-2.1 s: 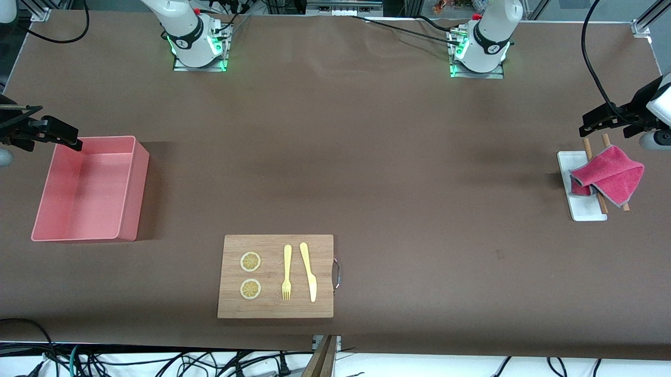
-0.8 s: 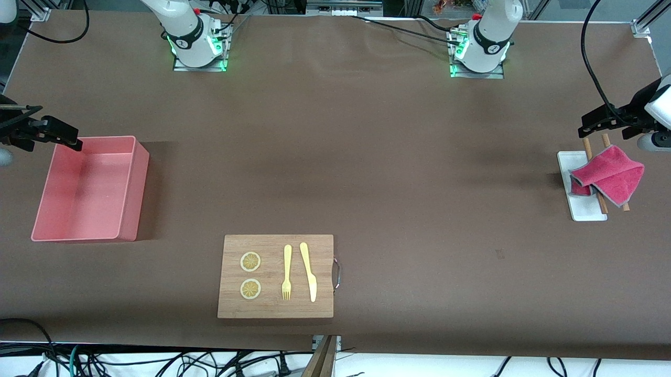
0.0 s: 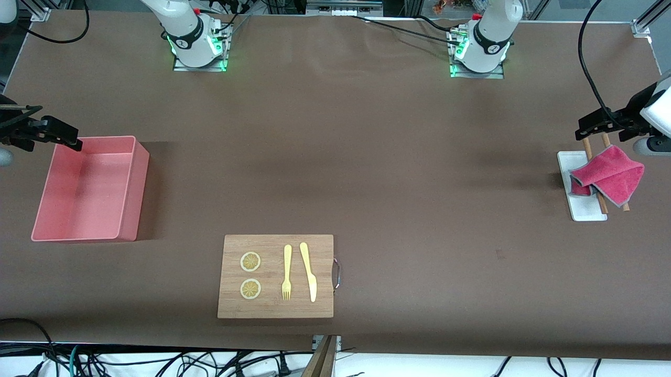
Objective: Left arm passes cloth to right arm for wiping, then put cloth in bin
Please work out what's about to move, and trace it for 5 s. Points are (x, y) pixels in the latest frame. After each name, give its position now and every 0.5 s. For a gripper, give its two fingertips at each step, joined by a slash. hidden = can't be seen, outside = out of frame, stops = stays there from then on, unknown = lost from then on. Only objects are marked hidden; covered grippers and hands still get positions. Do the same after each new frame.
pink and grey cloth: (609, 175) (609, 175) (609, 175) (608, 175) (606, 175) (604, 175) (598, 176) (565, 174) (520, 170) (422, 151) (346, 138)
robot's left gripper: (582, 135)/(624, 135) (588, 151)/(626, 149) (619, 166)/(652, 172) (624, 158)/(651, 176) (621, 157)/(642, 174) (621, 160)/(632, 169) (632, 170)/(633, 171) (617, 169)/(618, 169) (544, 161)/(545, 161) (426, 140)/(427, 140) (350, 126)/(351, 126)
robot's right gripper: (35, 148)/(79, 147) (34, 148)/(79, 147) (34, 148)/(78, 147) (34, 148)/(78, 147) (34, 148)/(78, 147) (34, 148)/(78, 147) (34, 148)/(78, 147) (34, 148)/(78, 147) (38, 152)/(82, 152) (70, 175)/(108, 175) (149, 193)/(177, 204)

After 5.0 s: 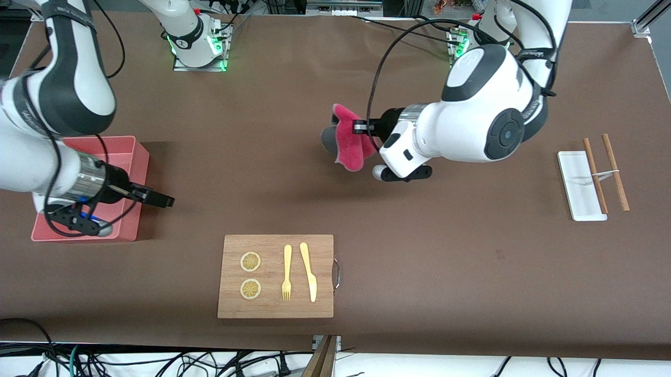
pink and grey cloth: (349, 138) (320, 146) (297, 159) (297, 161) (299, 162) (299, 164) (300, 166) (301, 168) (301, 168) (309, 192) (319, 216)
robot's left gripper: (355, 126)/(356, 126) (305, 131)/(305, 131) (292, 144)/(293, 144) (294, 147)/(294, 147) (294, 147)/(295, 147) (294, 154)/(294, 154) (294, 155)/(294, 154) (294, 155)/(294, 154) (294, 155)/(294, 154) (291, 157)/(300, 154) (298, 160)/(306, 157)
robot's right gripper: (143, 192)/(171, 202) (209, 195)/(231, 215) (243, 192)/(260, 216) (251, 177)/(270, 201) (260, 179)/(276, 204) (279, 183)/(294, 208) (292, 180)/(306, 205) (302, 190)/(305, 196) stops

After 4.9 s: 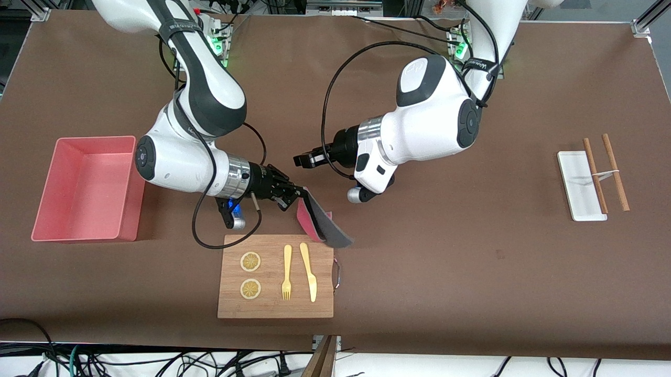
pink and grey cloth: (320, 221) (315, 202) (303, 168) (299, 162) (290, 163) (244, 180) (224, 190) hidden (301, 185) (303, 185) (284, 189)
robot's left gripper: (296, 160)/(304, 157) (324, 158)/(337, 152) (379, 164)/(409, 151) (437, 176)/(466, 164) (504, 125)/(539, 116) (533, 131)/(575, 132) (554, 136)/(600, 137) (549, 139)/(595, 140) (549, 139)/(594, 141) (541, 141)/(585, 144) (541, 141)/(586, 144)
robot's right gripper: (304, 193)/(304, 193) (302, 182)/(302, 183) (292, 145)/(292, 145) (288, 143)/(288, 143) (264, 177)/(264, 177) (190, 195)/(190, 195) (178, 199)/(179, 199) (261, 197)/(261, 197) (328, 184)/(328, 184) (332, 185)/(332, 185) (262, 199)/(262, 200)

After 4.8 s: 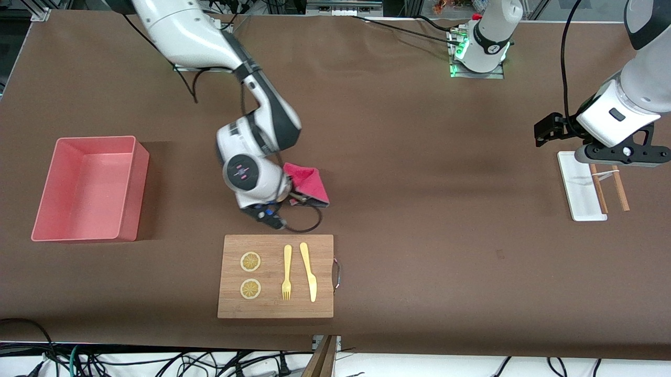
pink and grey cloth: (304, 185) (253, 194) (217, 197) (152, 181) (84, 164) (65, 166) (84, 183) (98, 195) stops
robot's left gripper: (541, 141)/(586, 144) (541, 141)/(586, 144) (537, 142)/(580, 144) (535, 143)/(578, 145) (533, 142)/(576, 145) (514, 140)/(555, 144) (516, 141)/(557, 144) (514, 140)/(555, 144) (520, 142)/(561, 145) (541, 145)/(582, 145) (554, 147)/(597, 145)
robot's right gripper: (295, 195)/(295, 195) (206, 200)/(206, 201) (171, 194)/(171, 194) (97, 148)/(98, 148) (14, 133)/(14, 133) outside (38, 171)/(38, 171) (56, 192)/(65, 191) (29, 195)/(62, 191) (18, 174)/(56, 168) (30, 148)/(71, 147)

